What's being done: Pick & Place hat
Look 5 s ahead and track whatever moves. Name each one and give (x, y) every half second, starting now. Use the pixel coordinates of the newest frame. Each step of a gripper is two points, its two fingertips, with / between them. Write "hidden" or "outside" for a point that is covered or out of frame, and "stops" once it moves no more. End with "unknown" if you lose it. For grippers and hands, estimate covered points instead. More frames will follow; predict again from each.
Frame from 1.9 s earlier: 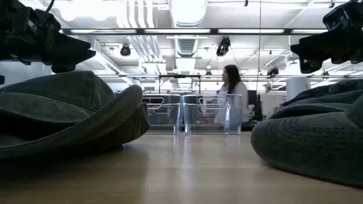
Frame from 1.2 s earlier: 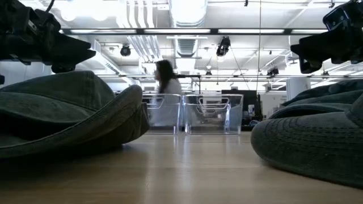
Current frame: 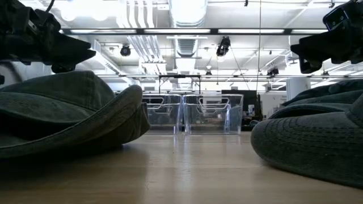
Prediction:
robot's left gripper: (93, 56)/(89, 49) (93, 56)/(89, 49) (93, 56)/(89, 49) (93, 55)/(89, 49) (94, 42)/(92, 30) (93, 24)/(90, 12) (45, 38)/(45, 22) outside outside outside outside
robot's right gripper: (299, 42)/(292, 48) (294, 38)/(290, 49) (289, 29)/(286, 41) (262, 63)/(265, 72) (224, 74)/(230, 83) (194, 60)/(200, 70) (177, 66)/(184, 74) (181, 70)/(187, 78) (182, 71)/(187, 80) (183, 70)/(188, 79) (187, 72)/(191, 80)

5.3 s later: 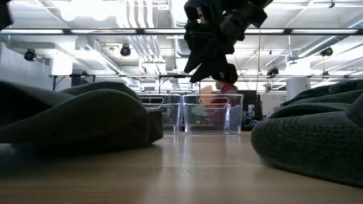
olive green baseball cap: (61, 108) (92, 94) (105, 91) (105, 92) (98, 98) (109, 89) (145, 45) (155, 60) (153, 103) (151, 108) (149, 109)
charcoal gray baseball cap: (77, 124) (82, 124) (85, 123) stops
robot's left gripper: outside (69, 68)/(82, 56) (93, 63)/(104, 49) (93, 58)/(104, 42) (95, 78)/(106, 64) (102, 91)/(103, 90) outside (145, 49)/(145, 49) (154, 91)/(154, 91) (151, 77)/(159, 72) (98, 44)/(105, 30)
robot's right gripper: (186, 71)/(191, 80) (182, 68)/(186, 77) (182, 68)/(186, 76) (182, 67)/(186, 76) (182, 67)/(186, 76) (187, 68)/(191, 77) (198, 39)/(201, 46) (224, 39)/(228, 43) (233, 54)/(237, 59) (236, 57)/(240, 62) (258, 72)/(261, 77)

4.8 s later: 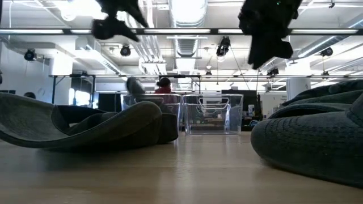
charcoal gray baseball cap: (86, 124) (86, 124) (82, 128) (79, 129) (82, 128) (82, 130) (130, 89) (146, 10) (180, 18) (192, 24) (201, 26)
robot's left gripper: (137, 40)/(145, 28) (16, 59)/(31, 41) outside/(28, 95) outside/(16, 86) outside/(5, 99) (24, 124)/(50, 104) (76, 110)/(77, 108) (137, 6)/(137, 6) (167, 23)/(168, 23) (178, 24)/(178, 24) (187, 27)/(188, 26)
robot's right gripper: (250, 65)/(253, 70) (240, 70)/(244, 77) (228, 78)/(232, 85) (227, 73)/(231, 81) (227, 74)/(231, 81) (227, 74)/(231, 81) (227, 69)/(231, 77) (223, 7)/(224, 18) (219, 8)/(221, 17) (218, 15)/(221, 23) (217, 28)/(217, 29)

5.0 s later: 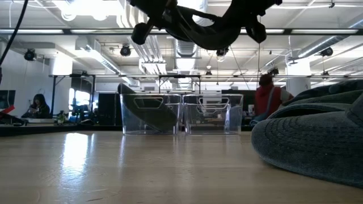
charcoal gray baseball cap: (201, 26) (197, 37) (195, 43) (193, 39) (192, 37) (201, 34) (213, 39) (224, 49) (217, 73) (209, 82) (209, 99)
clear plastic bin: (151, 114) (151, 114) (151, 114) (151, 114) (151, 114) (151, 114) (151, 114) (151, 114) (151, 114) (151, 114) (143, 114)
robot's left gripper: (187, 27)/(188, 26) (186, 32)/(187, 31) (179, 43)/(179, 43) (182, 38)/(182, 38) (176, 34)/(177, 34) (193, 38)/(193, 37) (198, 34)/(199, 31) (165, 53)/(172, 46) (114, 59)/(122, 56) (107, 60)/(113, 58) (109, 58)/(115, 56)
robot's right gripper: (217, 28)/(217, 29) (216, 31)/(216, 31) (225, 33)/(229, 39) (223, 33)/(229, 44) (225, 33)/(231, 45) (223, 32)/(229, 43) (227, 41)/(227, 41) (242, 56)/(242, 57) (239, 75)/(239, 75) (228, 71)/(229, 71) (230, 82)/(231, 82)

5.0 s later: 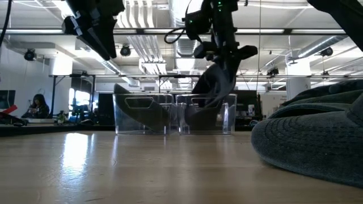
charcoal gray baseball cap: (209, 99) (210, 108) (209, 111) (208, 112) (208, 112) (208, 112) (208, 112) (208, 112) (208, 112) (208, 112) hidden
charcoal gray baseball cap: (323, 144) (323, 144) (323, 144) (323, 144) (323, 144) (274, 139) (233, 131) (221, 127) stops
robot's left gripper: (109, 58)/(115, 56) (114, 55)/(120, 53) (118, 54)/(124, 51) (118, 54)/(124, 51) (125, 66)/(129, 60) (117, 90)/(122, 77) (100, 110)/(109, 98) (120, 119)/(129, 108) (144, 132)/(154, 122) (148, 125)/(157, 114) (177, 122)/(184, 110)
robot's right gripper: (230, 82)/(231, 82) (231, 85)/(234, 84) (186, 57)/(190, 59) (235, 66)/(237, 67) (319, 76)/(316, 77) outside (219, 122)/(223, 124) (214, 120)/(219, 122) (221, 126)/(225, 128) (230, 134)/(234, 136) (223, 131)/(227, 133)

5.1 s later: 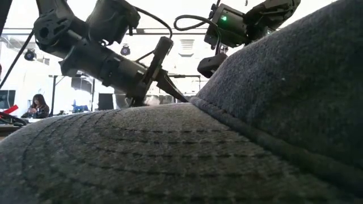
olive green baseball cap: (143, 111) (141, 111) (133, 111) stops
olive green baseball cap: hidden (184, 108) (163, 53) (141, 66) (140, 98) (139, 102) stops
charcoal gray baseball cap: (221, 127) (221, 127) (221, 127) (221, 127) (221, 127) (221, 127) (221, 127) (222, 127) (224, 127) (237, 127) (275, 122)
clear plastic bin: (143, 114) (142, 114) (132, 114) stops
robot's left gripper: (183, 113)/(188, 104) (169, 86)/(170, 86) (134, 21)/(134, 21) (127, 41)/(127, 41) (135, 88)/(135, 88) (126, 75)/(131, 71) (128, 36)/(135, 27) (107, 46)/(111, 22) (32, 90)/(36, 45) (52, 156)/(69, 118) (137, 129)/(155, 98)
robot's right gripper: (222, 130)/(226, 133) (215, 73)/(217, 77) (230, 14)/(231, 18) (226, 44)/(228, 47) (222, 58)/(224, 61) (223, 57)/(225, 59) (232, 60)/(234, 64) (277, 90)/(277, 96) (333, 62)/(331, 74) (309, 157)/(308, 163) (246, 150)/(248, 154)

